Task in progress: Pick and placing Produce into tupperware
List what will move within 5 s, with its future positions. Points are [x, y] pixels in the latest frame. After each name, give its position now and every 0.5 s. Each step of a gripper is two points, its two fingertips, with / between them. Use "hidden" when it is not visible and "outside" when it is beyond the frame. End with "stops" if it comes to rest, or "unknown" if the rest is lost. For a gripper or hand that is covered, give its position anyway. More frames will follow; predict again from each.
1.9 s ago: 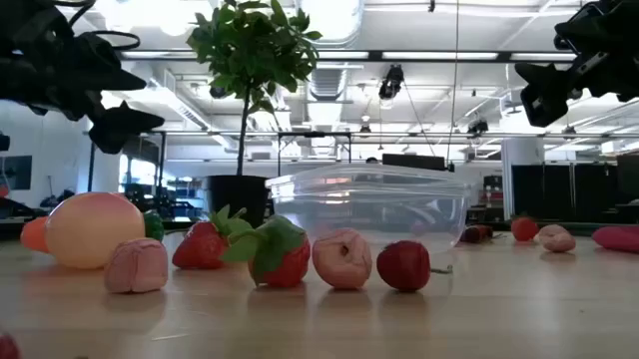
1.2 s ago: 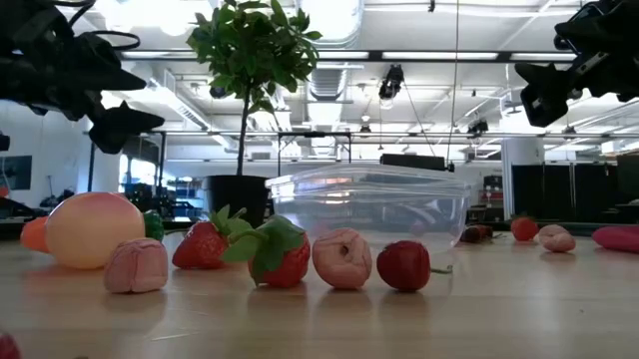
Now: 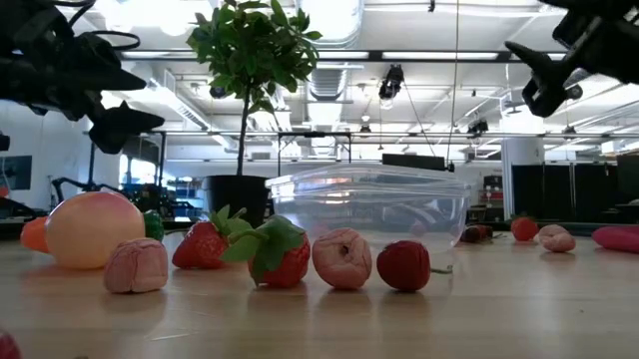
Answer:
robot's right gripper: [525, 4]/[501, 48] [511, 2]/[497, 39] [511, 8]/[497, 44] [495, 80]/[511, 106] [542, 151]/[576, 156] [535, 208]/[567, 207] [517, 224]/[548, 224] [509, 239]/[539, 238] [503, 230]/[533, 229] [499, 233]/[519, 233] [504, 234]/[521, 234]

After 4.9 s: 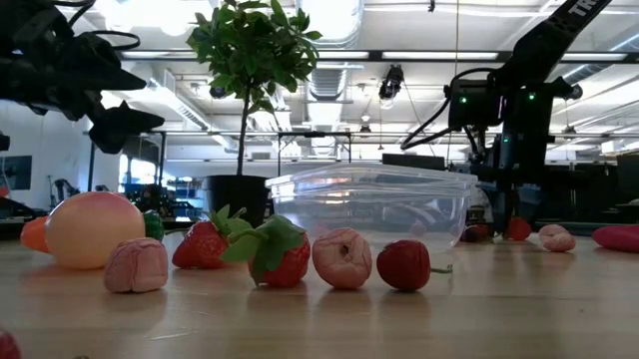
red strawberry: [517, 228] [517, 228] [517, 228] [518, 228] [479, 184] [406, 140] [369, 208] [363, 226] stops
robot's right gripper: [504, 234]/[521, 234] [506, 234]/[521, 234] [506, 235]/[533, 235] [508, 235]/[531, 236] [480, 204]/[499, 209] [394, 123]/[405, 139] [376, 166]/[391, 175] [445, 162]/[463, 163] [463, 209]/[475, 206] [462, 224]/[471, 220] [464, 230]/[472, 226]

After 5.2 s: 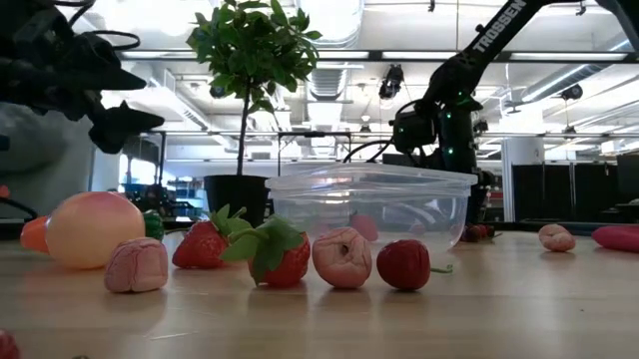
bright red cherry: [469, 231] [469, 231] [460, 214] [438, 170] [420, 155] [420, 236] stops
robot's right gripper: [464, 230]/[470, 227] [464, 230]/[468, 228] [463, 222]/[467, 221] [440, 131]/[442, 136] [419, 141]/[420, 151] [432, 153]/[441, 159] [487, 205]/[506, 207] [487, 232]/[506, 230] [480, 231]/[492, 231] [493, 238]/[503, 237] [491, 238]/[501, 237]

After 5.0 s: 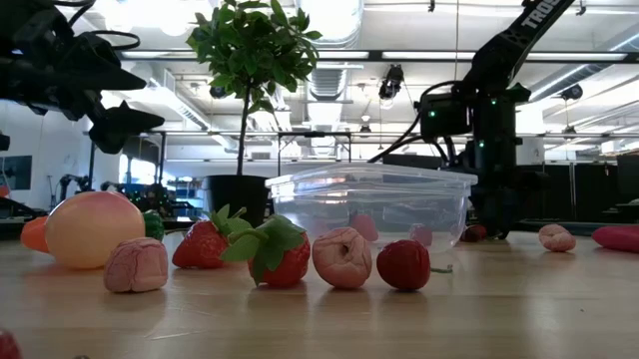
dark red cherry: [481, 232] [464, 199] [446, 166] [428, 133] [403, 186] [377, 239] stops
robot's right gripper: [491, 238]/[501, 237] [486, 237]/[496, 236] [486, 230]/[491, 230] [420, 137]/[424, 142] [374, 151]/[386, 158] [416, 157]/[434, 160] [462, 193]/[479, 193] [455, 208]/[474, 208] [444, 233]/[464, 232] [449, 237]/[465, 235] [464, 234]/[471, 233]

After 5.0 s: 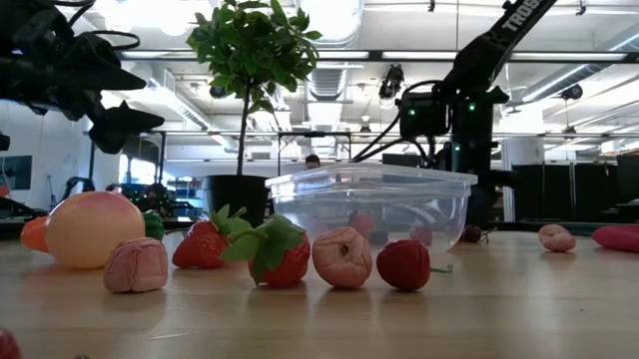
dark purple cherry: [461, 230] [460, 230] [458, 229] [457, 229] [451, 225] [429, 198] [435, 230] [427, 233] stops
robot's right gripper: [464, 234]/[471, 233] [445, 226]/[461, 225] [447, 228]/[463, 226] [445, 230]/[462, 229] [450, 236]/[459, 235] [420, 168]/[427, 174] [411, 147]/[415, 160] [496, 151]/[505, 153] [540, 209]/[557, 213] [571, 235]/[575, 233] [560, 249]/[563, 246]

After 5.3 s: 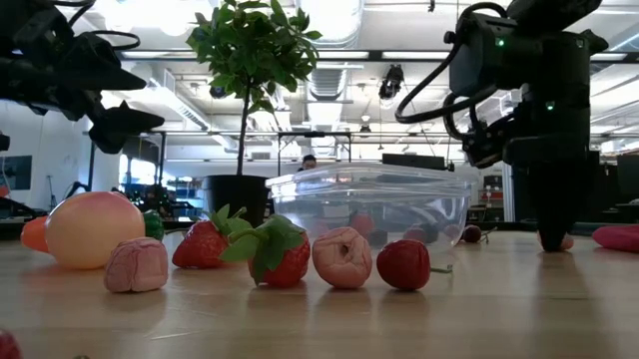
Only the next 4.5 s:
wrinkled pink fruit: [555, 238] [479, 181] [403, 125] [365, 233] stops
crimson cherry: [417, 228] [417, 228] [417, 228] [417, 228] [417, 228] [417, 228] [416, 217] [407, 161] [399, 104] [389, 188]
robot's right gripper: [553, 249]/[557, 245] [541, 222]/[544, 224] [397, 131]/[404, 138] [390, 128]/[409, 135] [411, 193]/[432, 193] [404, 221]/[425, 219] [416, 233]/[433, 231] [418, 232]/[425, 232] [397, 112]/[406, 121] [359, 142]/[376, 156]

